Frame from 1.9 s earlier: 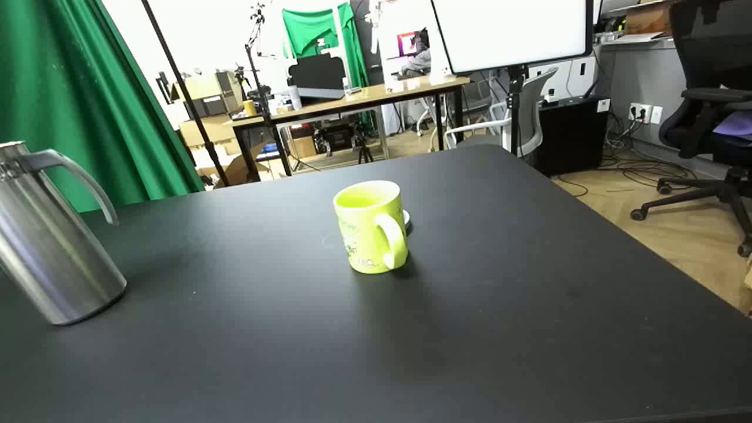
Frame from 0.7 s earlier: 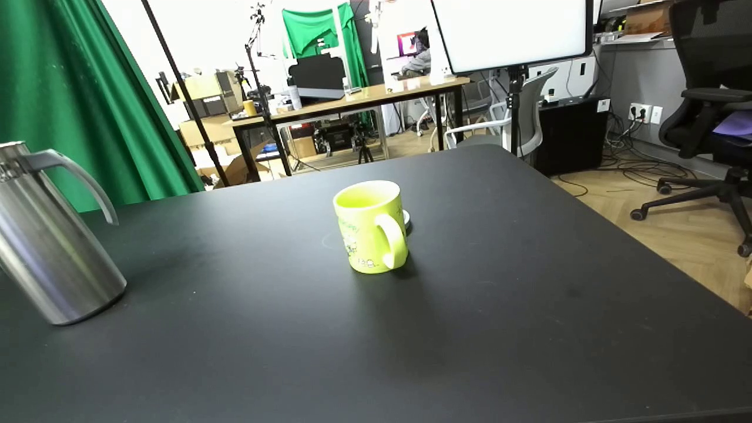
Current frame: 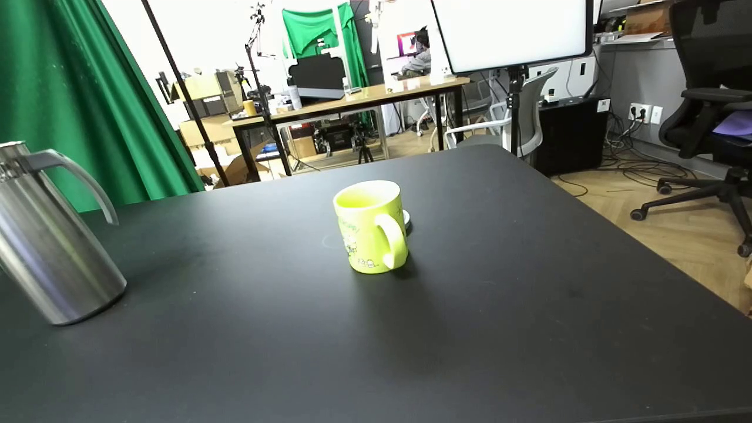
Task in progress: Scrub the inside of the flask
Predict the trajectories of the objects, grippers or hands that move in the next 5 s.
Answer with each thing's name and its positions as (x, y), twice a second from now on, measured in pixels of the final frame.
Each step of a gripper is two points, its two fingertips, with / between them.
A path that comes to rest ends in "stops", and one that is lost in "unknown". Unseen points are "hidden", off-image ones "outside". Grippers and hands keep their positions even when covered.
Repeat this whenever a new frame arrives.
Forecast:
robot gripper: outside (26, 21)/(0, 28) (24, 21)/(0, 28) (10, 45)/(0, 48) (3, 50)/(0, 52) (3, 43)/(0, 45) (6, 48)/(0, 50) (12, 90)/(0, 94) (5, 107)/(0, 109) outside outside

